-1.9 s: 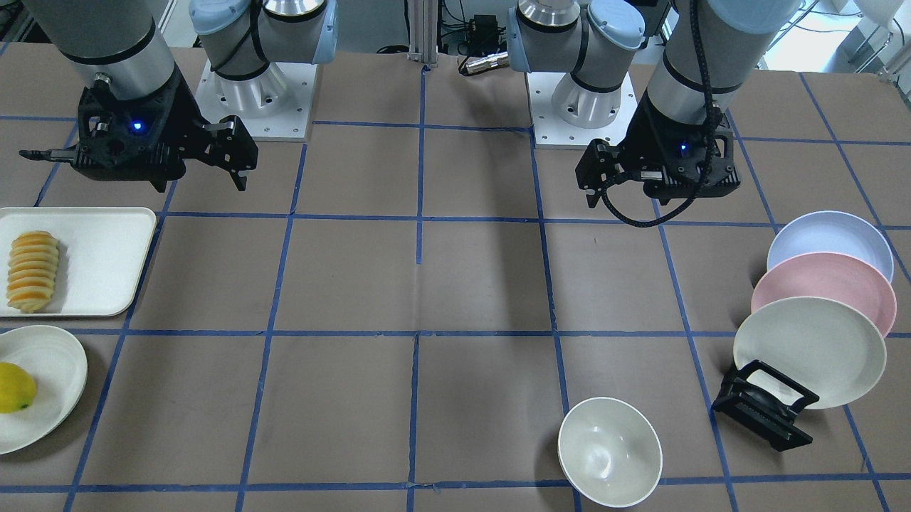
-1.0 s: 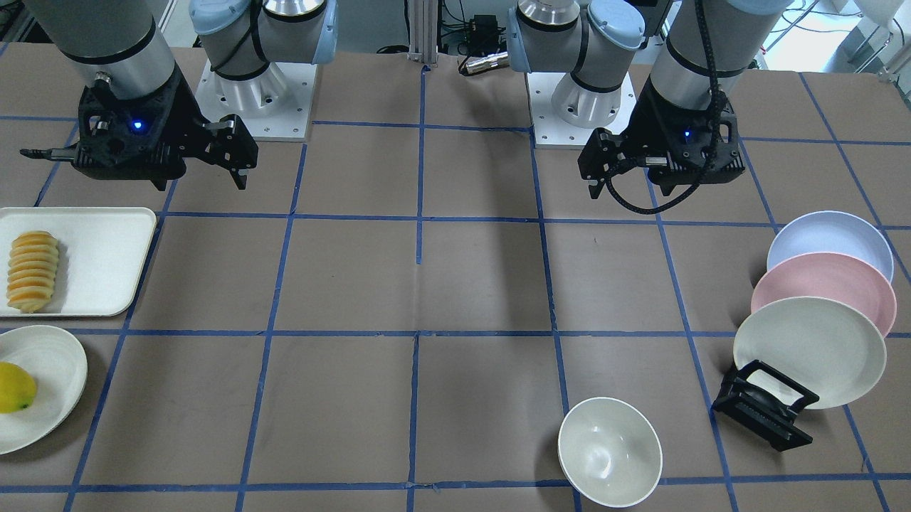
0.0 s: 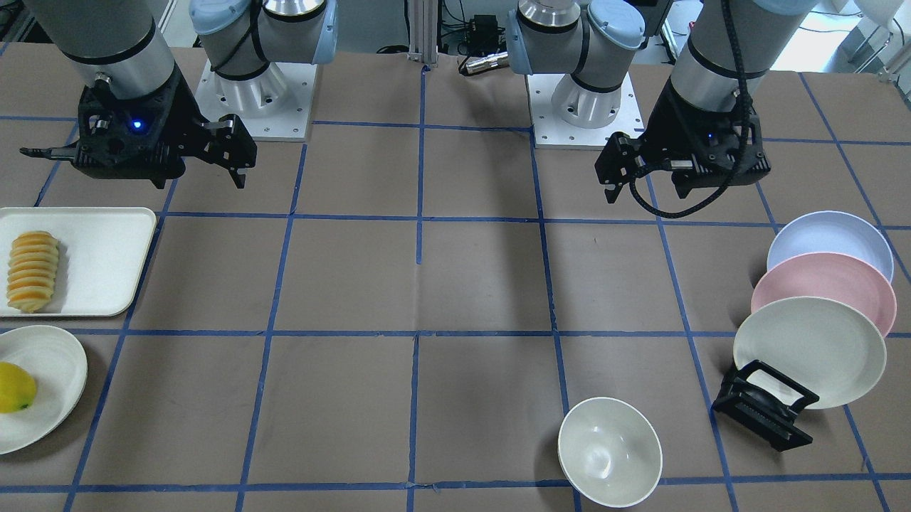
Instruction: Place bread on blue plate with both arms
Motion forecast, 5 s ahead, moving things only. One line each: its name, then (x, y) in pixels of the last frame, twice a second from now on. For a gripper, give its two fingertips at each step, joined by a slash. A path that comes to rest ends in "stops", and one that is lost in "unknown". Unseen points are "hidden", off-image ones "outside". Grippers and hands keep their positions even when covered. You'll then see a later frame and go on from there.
robot's left gripper: (687, 195)/(623, 201) (746, 200)/(686, 214) (874, 189)/(818, 205) outside/(901, 201) outside outside/(902, 250) (905, 255)/(876, 262) (891, 259)/(863, 266) (881, 260)/(855, 266) (866, 261)/(851, 266) (864, 257)/(863, 257)
robot's right gripper: (240, 182)/(168, 183) (221, 179)/(149, 178) (129, 193)/(59, 192) (75, 214)/(13, 218) (69, 233)/(15, 243) (56, 249)/(0, 260) (59, 256)/(5, 268) (61, 260)/(8, 272) (53, 266)/(18, 275) (32, 272)/(21, 274) (29, 272)/(22, 273)

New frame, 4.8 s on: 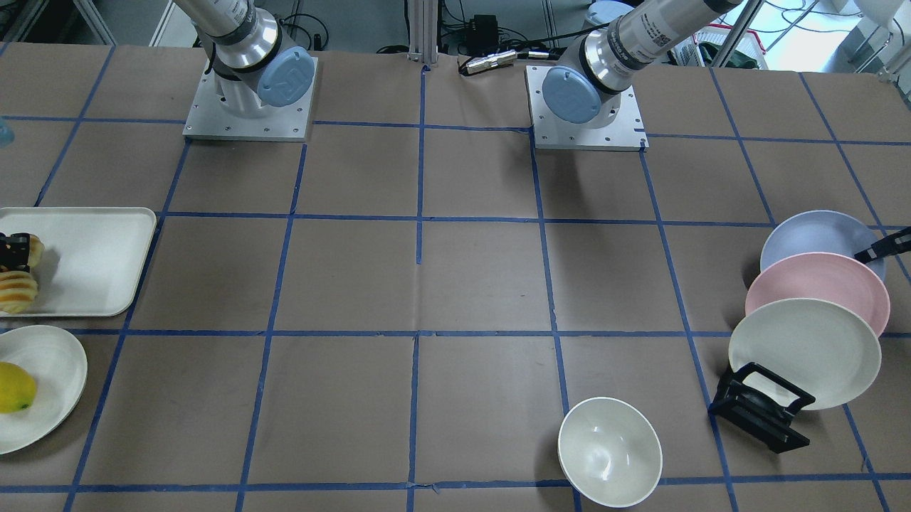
ridged yellow bread: (18, 273) (21, 270) (26, 263) (33, 254) (40, 244) (53, 235) (67, 225) (80, 215) (101, 213) (150, 222) (208, 236)
blue plate: (823, 255) (838, 248) (857, 228) (877, 199) (897, 170) (771, 216) (623, 272) (476, 328) (428, 328) (414, 324) (407, 323)
robot's left gripper: (863, 259)/(857, 261) (875, 251)/(875, 251) (910, 232)/(910, 232) outside outside (894, 213)/(894, 213) (661, 286)/(661, 286) (518, 333)/(518, 333) (467, 326)/(467, 326) (454, 323)/(454, 323) (458, 329)/(449, 328)
robot's right gripper: (27, 272)/(20, 274) (31, 269)/(24, 271) (32, 261)/(25, 262) (43, 249)/(36, 250) (60, 235)/(53, 236) (78, 223)/(71, 224) (85, 219)/(77, 219) (94, 213)/(86, 214) (126, 213)/(119, 213) (177, 220)/(170, 220) (251, 242)/(244, 242)

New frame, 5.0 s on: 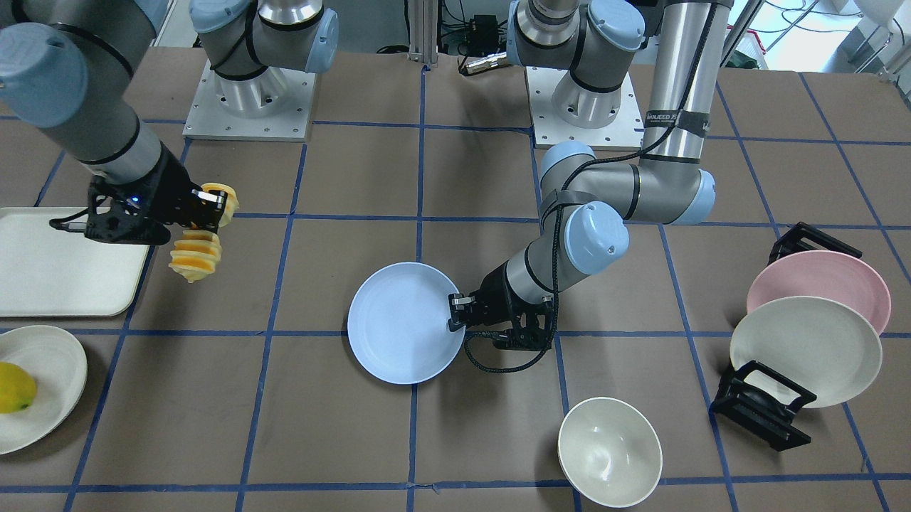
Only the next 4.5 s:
ridged yellow bread: (202, 233) (270, 265) (335, 295) (367, 306) (389, 314) (396, 317) (404, 320) stops
robot's left gripper: (457, 328)/(451, 328) (492, 338)/(447, 335) (574, 343)/(521, 346) (670, 269)/(608, 276) (687, 204)/(620, 209) (687, 200)/(621, 206) (682, 193)/(617, 198) stops
robot's right gripper: (245, 240)/(238, 239) (298, 263)/(291, 263) (364, 302)/(358, 302) (390, 309)/(384, 309) (407, 310)/(376, 308) (409, 307)/(357, 305) (315, 259)/(252, 259) (269, 194)/(195, 196) (276, 188)/(204, 191) (274, 186)/(202, 189)

